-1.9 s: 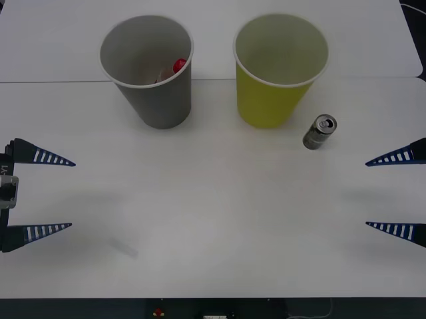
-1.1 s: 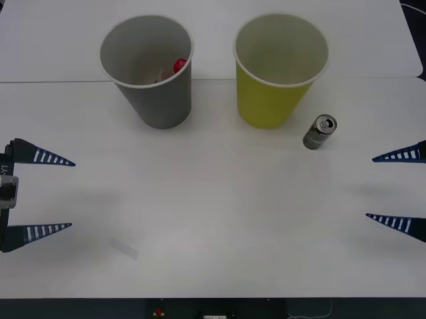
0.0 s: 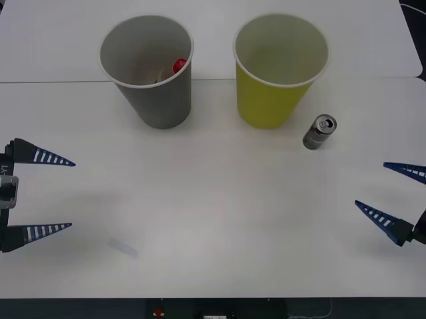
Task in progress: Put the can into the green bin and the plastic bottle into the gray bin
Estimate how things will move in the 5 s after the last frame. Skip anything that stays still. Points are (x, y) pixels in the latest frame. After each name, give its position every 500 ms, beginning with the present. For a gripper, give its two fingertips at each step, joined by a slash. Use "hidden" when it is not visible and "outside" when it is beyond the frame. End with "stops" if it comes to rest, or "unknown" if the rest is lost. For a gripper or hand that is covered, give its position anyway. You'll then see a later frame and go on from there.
robot's right gripper: (359, 201)/(386, 166) (356, 187)/(387, 162) (341, 175)/(371, 154) (325, 160)/(358, 142) (312, 147)/(345, 132) (306, 140)/(341, 126) (300, 134)/(336, 121) (302, 133)/(332, 122) (314, 128)/(318, 127) (310, 127)/(312, 126) (310, 135)/(312, 134)

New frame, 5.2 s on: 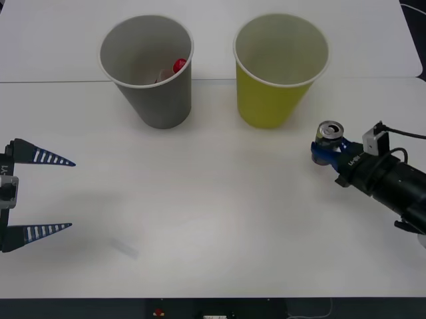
dark soda can: (327, 143) (343, 143) (352, 138) (356, 104) (360, 70) (344, 33) (314, 27) (298, 28) (266, 76) (264, 77) (258, 78)
robot's right gripper: (314, 139)/(316, 137) (329, 141)/(331, 139) (336, 136)/(338, 134) (347, 117)/(349, 116) (346, 72)/(348, 70) (330, 33)/(332, 32) (304, 28)/(306, 27) (286, 29)/(291, 26) (269, 42)/(301, 22) (276, 49)/(310, 23) (287, 61)/(319, 30)

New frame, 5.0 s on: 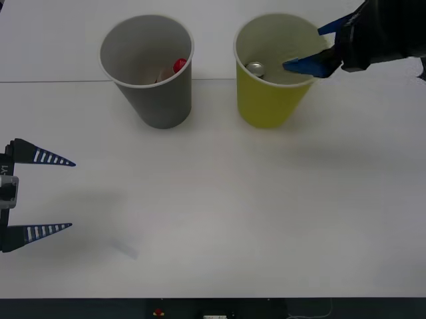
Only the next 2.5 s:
robot's right gripper: (287, 61)/(319, 30) (306, 103)/(333, 61) (321, 150)/(344, 100) (337, 187)/(353, 133) (341, 208)/(355, 154) (338, 209)/(354, 156)

